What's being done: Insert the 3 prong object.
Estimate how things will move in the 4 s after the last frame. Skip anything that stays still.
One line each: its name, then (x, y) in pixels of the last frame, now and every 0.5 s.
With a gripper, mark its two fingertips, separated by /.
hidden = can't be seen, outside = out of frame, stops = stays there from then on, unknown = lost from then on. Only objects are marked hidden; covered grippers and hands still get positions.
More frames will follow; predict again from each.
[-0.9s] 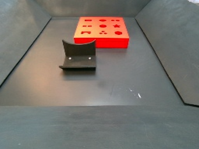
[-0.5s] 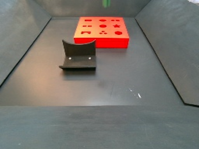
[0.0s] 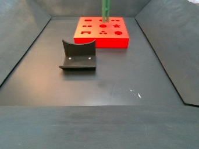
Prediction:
green three-prong peg: (106, 7) (99, 12) (97, 10) (97, 11) (97, 13) (100, 14) (102, 15) (103, 16) (105, 17)
robot gripper: outside outside outside outside outside outside (97, 0)/(107, 1) (98, 1)/(109, 2) (99, 2)/(110, 4)

